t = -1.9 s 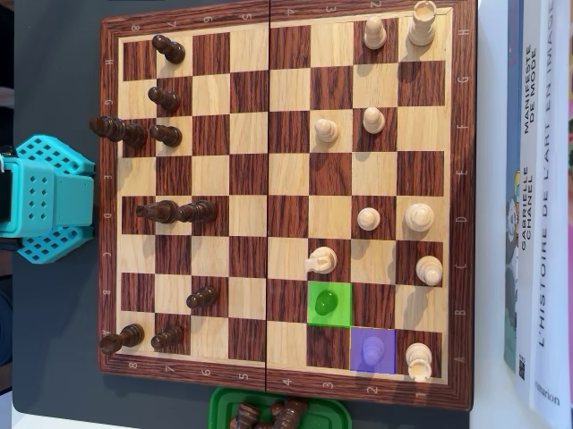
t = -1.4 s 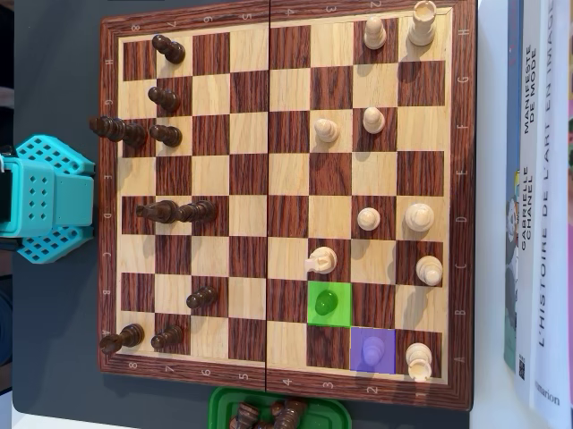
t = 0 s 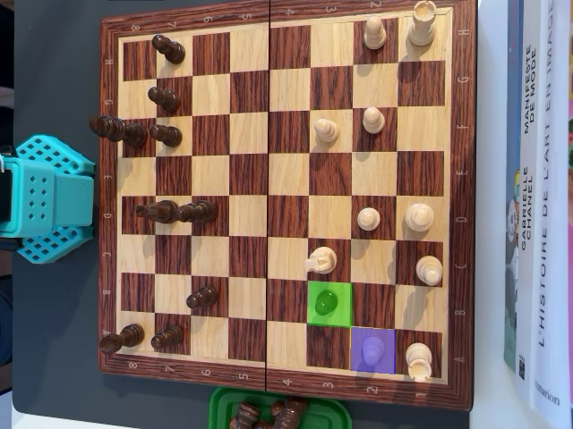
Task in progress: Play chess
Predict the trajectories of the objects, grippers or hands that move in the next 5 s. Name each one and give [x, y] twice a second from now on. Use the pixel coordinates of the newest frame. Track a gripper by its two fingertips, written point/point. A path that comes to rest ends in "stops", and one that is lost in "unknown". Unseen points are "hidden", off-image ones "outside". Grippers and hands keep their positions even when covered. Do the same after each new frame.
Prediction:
gripper: outside outside outside outside outside outside outside outside outside [190, 203]/[187, 238] [167, 222]/[163, 252]

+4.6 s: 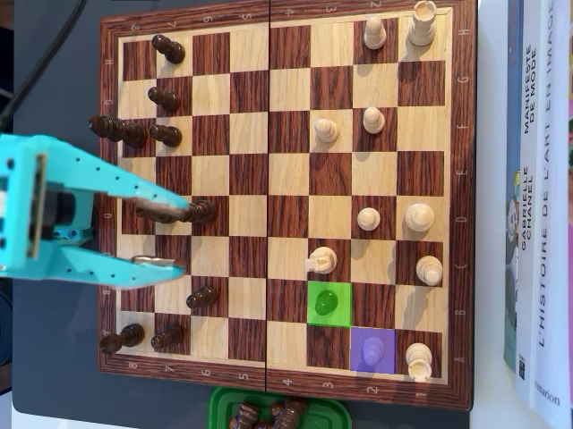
gripper: [188, 212]/[184, 245] [171, 224]/[169, 255] [222, 252]/[220, 283] [276, 295]/[276, 326] [301, 294]/[302, 324] [316, 283]/[318, 311] [316, 283]/[318, 311] [316, 283]/[318, 311] [319, 282]/[321, 309] [325, 290]/[327, 318] [324, 290]/[326, 317]

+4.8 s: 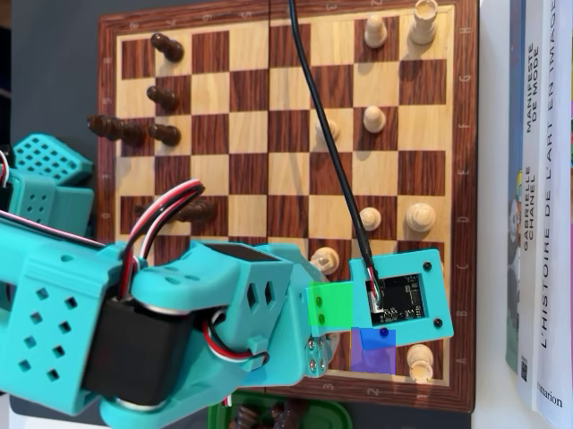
gripper: [324, 290]/[326, 317] [324, 290]/[326, 317] [324, 292]/[326, 319] [323, 292]/[323, 298] [321, 297]/[322, 300] [286, 304]/[286, 308] [210, 363]/[210, 367] [214, 416]/[213, 419] [223, 424]/outside [234, 416]/outside [274, 336]/[273, 369]

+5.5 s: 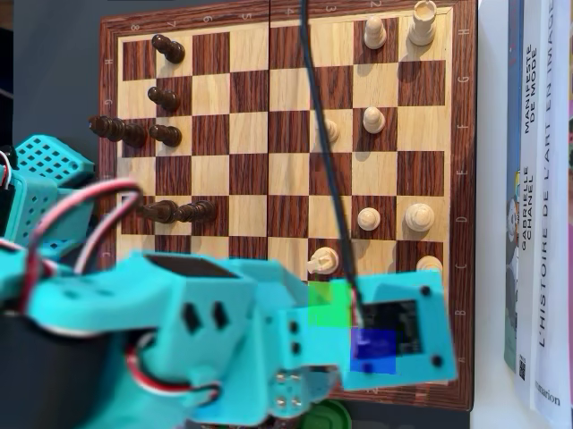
gripper: [328, 314]/[330, 344] [364, 327]/[365, 357] [359, 339]/[360, 369] [362, 338]/[363, 367] [367, 337]/[368, 366] [367, 337]/[368, 365] [368, 335]/[369, 364] [376, 327]/[377, 354] [374, 333]/[375, 360] [371, 341]/[372, 369] [371, 342]/[372, 368]

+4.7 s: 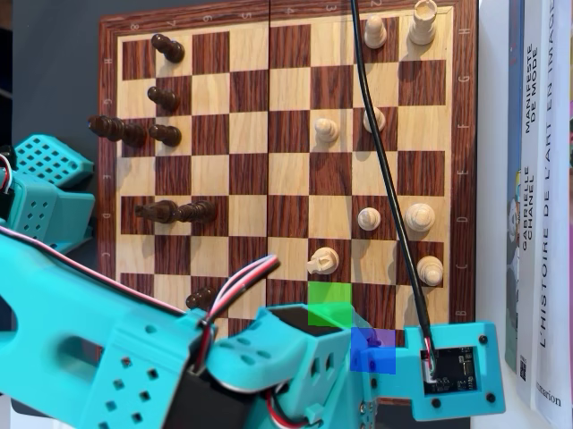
gripper: [371, 342]/[372, 369] [370, 343]/[371, 350] [371, 345]/[371, 351] [332, 327]/[332, 334] [319, 299]/[320, 306] [321, 299]/[322, 305] [316, 295]/[317, 301] [316, 295]/[317, 308] [317, 293]/[318, 315] [322, 284]/[324, 308] [325, 299]/[326, 326]

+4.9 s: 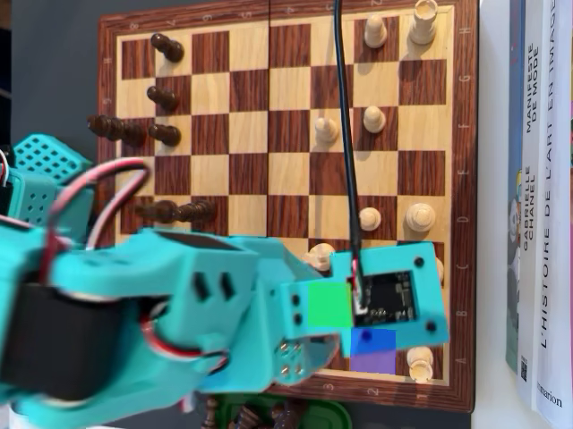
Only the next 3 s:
gripper: [325, 292]/[327, 318] [310, 345]/[307, 386] outside outside stops

